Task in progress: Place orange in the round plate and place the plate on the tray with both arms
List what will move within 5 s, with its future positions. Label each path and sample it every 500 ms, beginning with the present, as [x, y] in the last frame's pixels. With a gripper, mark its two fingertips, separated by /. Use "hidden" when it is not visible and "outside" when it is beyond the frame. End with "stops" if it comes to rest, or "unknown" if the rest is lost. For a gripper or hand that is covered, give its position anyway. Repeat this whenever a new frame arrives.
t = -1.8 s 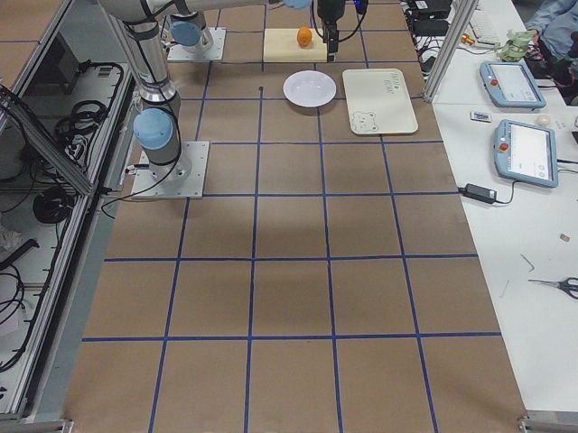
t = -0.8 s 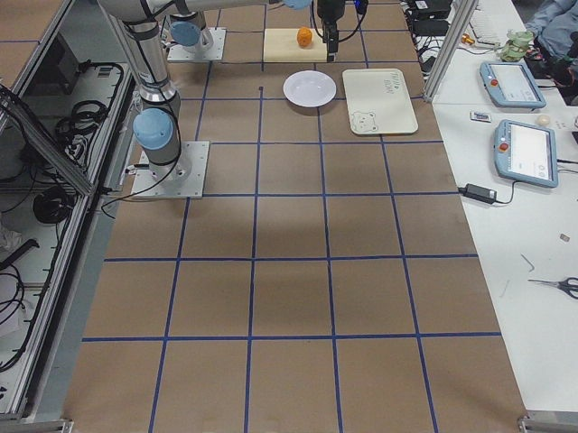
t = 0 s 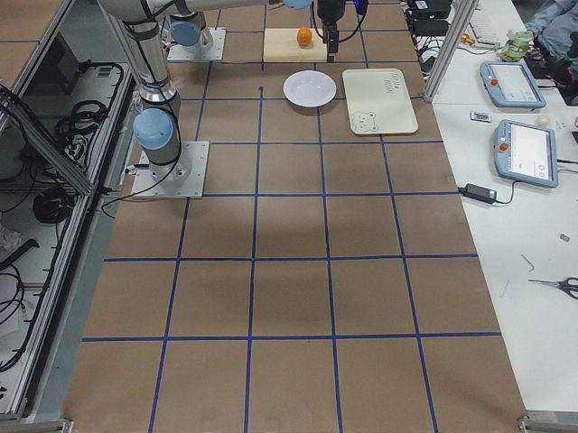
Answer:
robot's left gripper: outside outside outside outside outside/[313, 9] [308, 10]/[312, 20] [305, 22]/[308, 33] [303, 29]/[307, 40] [306, 26]/[310, 37] [304, 27]/[308, 38] [301, 31]/[305, 41]

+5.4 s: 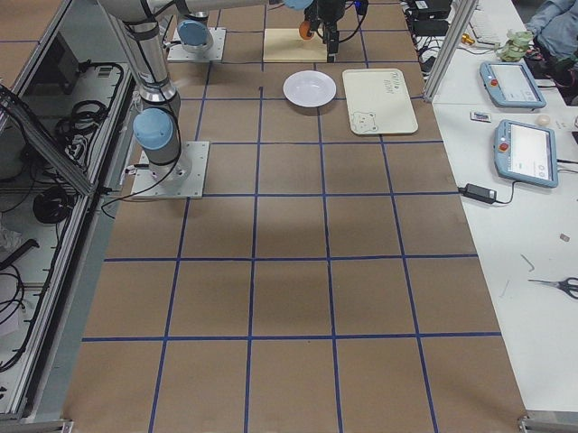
orange: [306, 30] [315, 34] [314, 56] [312, 70] [309, 76] [307, 81] hidden hidden hidden hidden hidden
robot's left gripper: [304, 29]/[308, 37] [313, 32]/[319, 39] [312, 54]/[319, 61] [310, 73]/[317, 80] [314, 65]/[322, 74] [334, 14]/[340, 26] outside/[340, 1] outside outside/[324, 0] outside/[316, 1] outside/[315, 1]
robot's right gripper: [327, 45]/[331, 62] [327, 45]/[331, 62] [327, 45]/[331, 62] [329, 48]/[332, 65] [331, 54]/[334, 72] [328, 71]/[330, 91] [318, 83]/[318, 104] [314, 92]/[313, 113] [310, 90]/[309, 110] [308, 94]/[307, 111] [308, 101]/[308, 106]

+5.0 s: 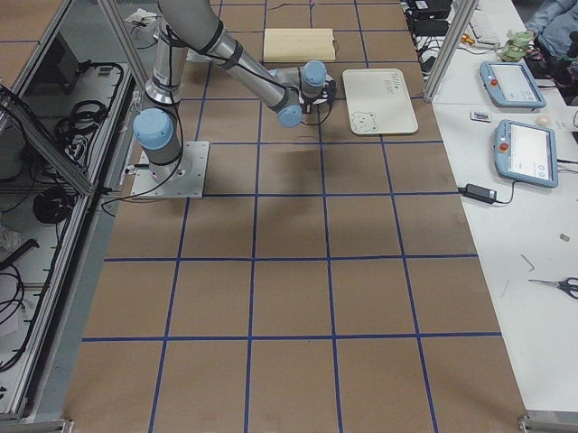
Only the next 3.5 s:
white round plate: [310, 88] [328, 84] [347, 81] [360, 82] [369, 87] [378, 92] stops
robot's right gripper: [308, 101]/[308, 106] [315, 99]/[315, 101] [341, 90]/[341, 92] [370, 97]/[370, 99] [376, 105]/[375, 109] [387, 102]/[385, 118] [367, 74]/[369, 92] [326, 49]/[332, 67]

